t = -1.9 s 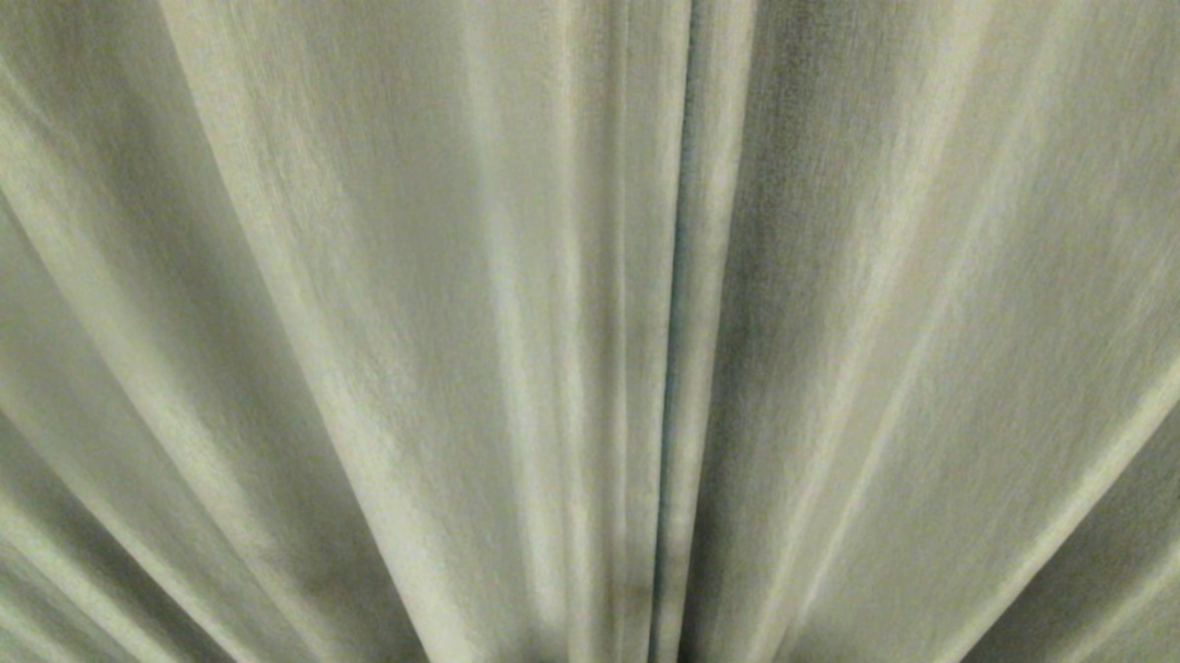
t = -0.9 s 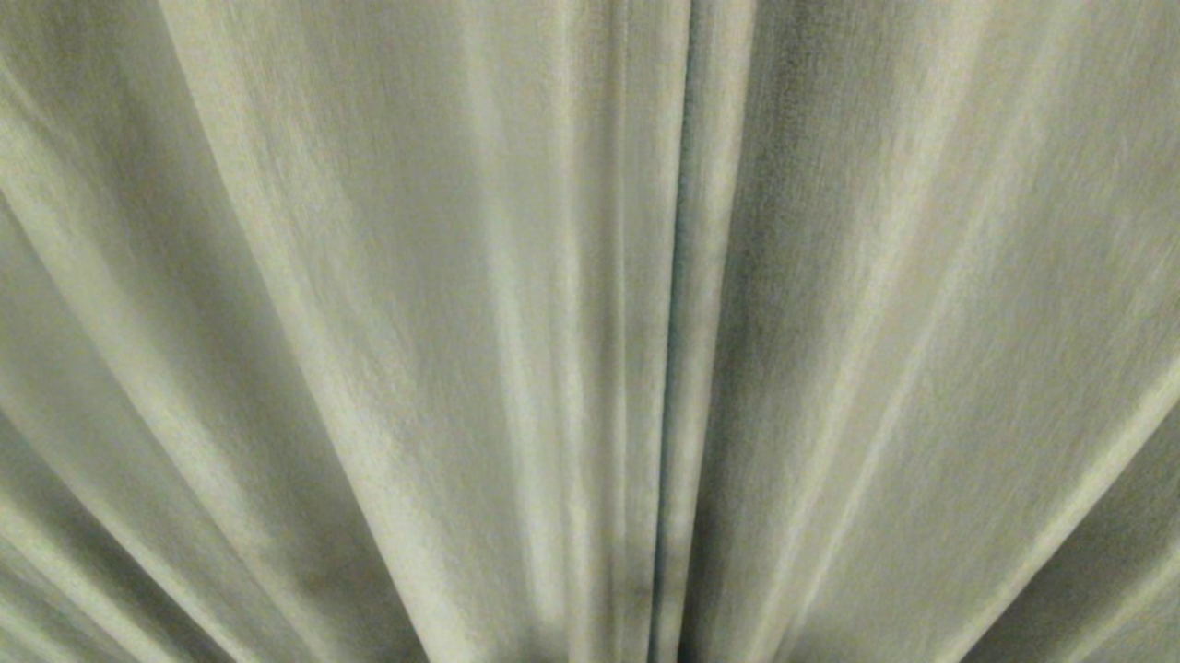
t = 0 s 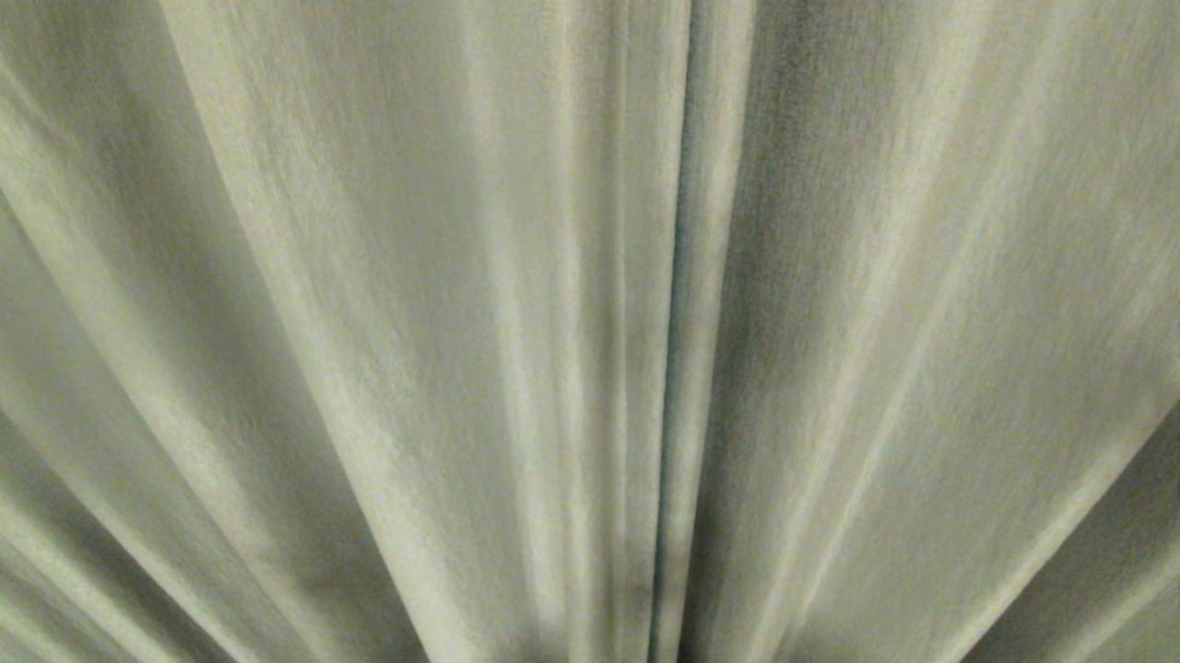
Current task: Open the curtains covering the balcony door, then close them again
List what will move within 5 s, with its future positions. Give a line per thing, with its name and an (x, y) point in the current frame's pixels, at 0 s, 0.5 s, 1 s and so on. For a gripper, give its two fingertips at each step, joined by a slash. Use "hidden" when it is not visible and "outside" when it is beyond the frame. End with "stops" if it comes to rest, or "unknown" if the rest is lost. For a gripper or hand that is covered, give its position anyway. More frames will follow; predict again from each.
robot's right gripper: outside outside (1159, 160)/outside (1083, 156)/outside (1068, 131)/outside (1124, 110)/(1168, 107) (1168, 91)/(1173, 91) outside outside outside outside

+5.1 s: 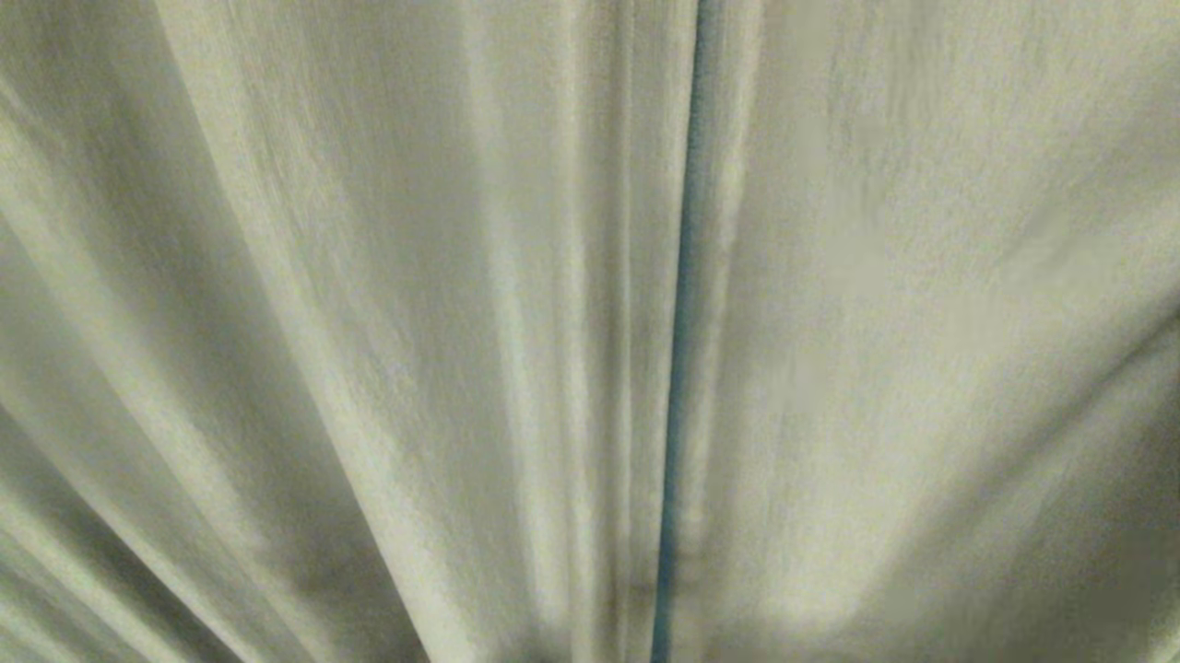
beige blackout curtain: (336, 328) (336, 328) (336, 328) (336, 328) (313, 331) (263, 342) (203, 360) (156, 385) (114, 422) (94, 485) (82, 536)
beige blackout curtain: (933, 335) (935, 335) (940, 334) (978, 339) (996, 346) (1005, 356) (1012, 367) (1018, 382) (1047, 416) (1078, 496) (1115, 578)

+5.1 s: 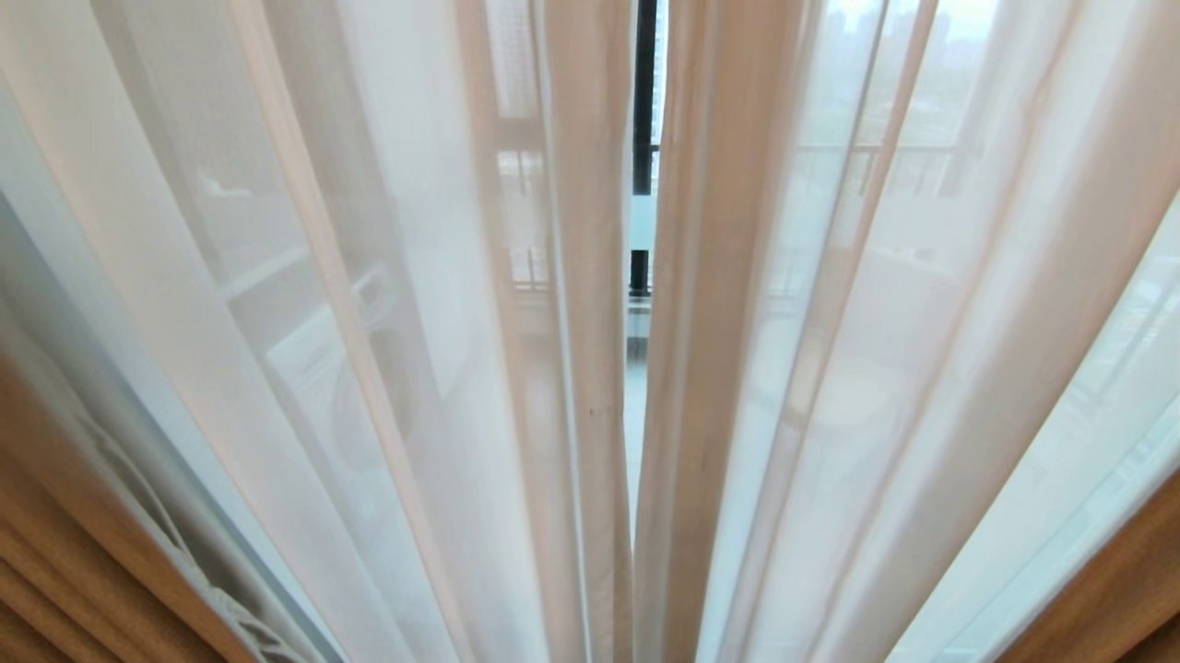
beige blackout curtain: (79, 549) (75, 560) (61, 581) (44, 607) (30, 628) (25, 634) (24, 635) (31, 626) stops
beige blackout curtain: (1125, 600) (1156, 637) (1171, 654) (1163, 648) (1154, 642) (1159, 646) (1165, 650) hidden hidden hidden hidden

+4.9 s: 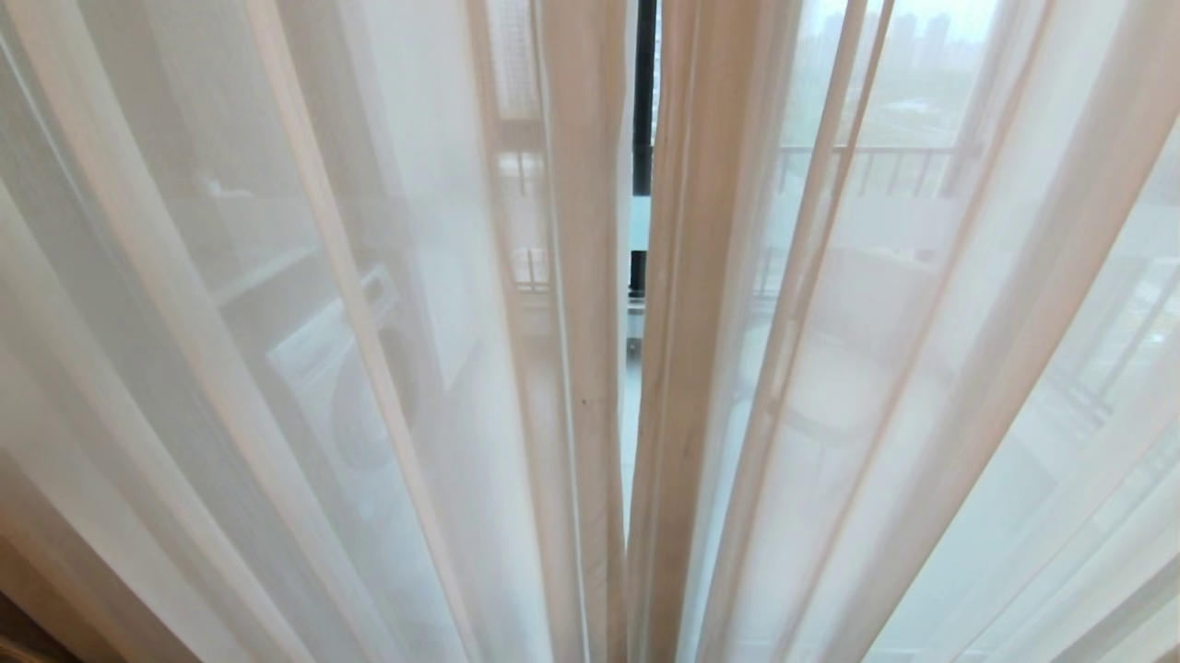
robot's left gripper: outside outside outside outside outside (4, 447)/(22, 491) (186, 208)/(211, 241) (397, 131)/(467, 150) (454, 96)/(562, 112) (504, 45)/(640, 51) (508, 39)/(642, 56)

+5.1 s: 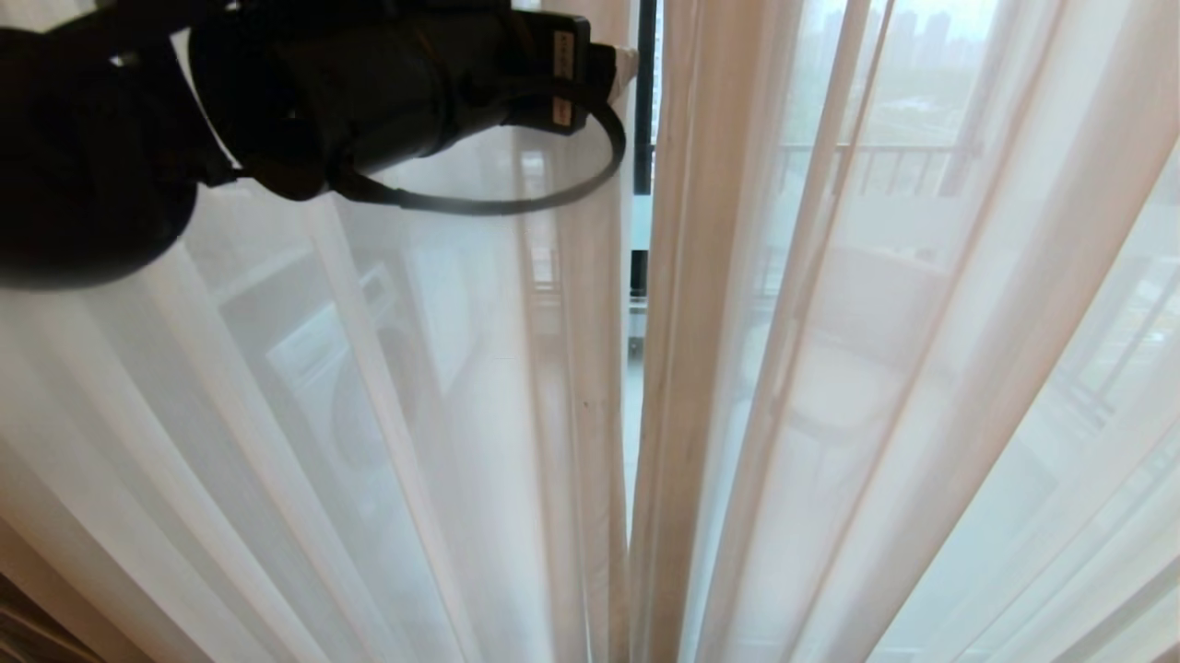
beige blackout curtain: (41, 615) (41, 615) (41, 615) (41, 615) (41, 615) (41, 615) (41, 615) (41, 615) (41, 615) (45, 614) (58, 599)
white sheer curtain: (323, 322) (322, 323) (320, 327) (305, 334) (271, 344) (233, 352) (205, 358) (200, 359) (206, 359) (220, 354) (238, 344)
white sheer curtain: (909, 335) (909, 335) (909, 335) (909, 335) (909, 335) (909, 335) (909, 335) (909, 335) (912, 336) (931, 340) (974, 354)
robot's left gripper: (508, 38)/(641, 56) (535, 41)/(624, 55) (561, 53)/(565, 53) (485, 51)/(489, 52) (345, 48)/(349, 48) (226, 50)/(231, 51) (156, 69)/(161, 69) (146, 89)/(151, 89) (155, 98)/(160, 97) (163, 103)/(168, 103) (166, 104)/(171, 104)

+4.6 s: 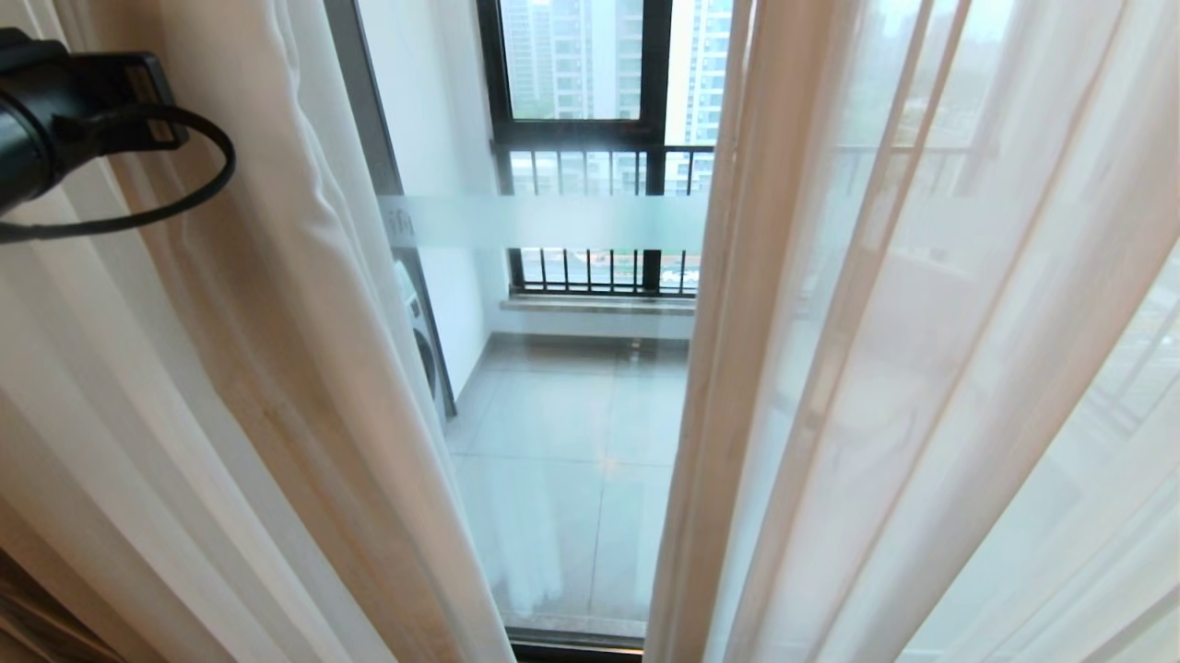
beige blackout curtain: (46, 613) (61, 595) (74, 580) (86, 565) (98, 551) (106, 531) (109, 524) (107, 527) (104, 530) stops
white sheer curtain: (223, 354) (241, 341) (256, 333) (269, 326) (282, 320) (297, 313) (290, 312) (270, 315) (264, 310) (260, 309) (243, 313)
white sheer curtain: (935, 341) (983, 357) (1020, 396) (1050, 446) (1080, 496) (1096, 541) (1103, 549) stops
robot's left gripper: (164, 103)/(168, 103) (168, 106)/(173, 106) (172, 115)/(176, 115) (173, 117)/(177, 117) (172, 116)/(177, 116) (171, 115)/(176, 115) (170, 126)/(174, 126) (144, 117)/(149, 117) (109, 97)/(113, 96) (127, 95)/(131, 94) (29, 88)/(33, 87)

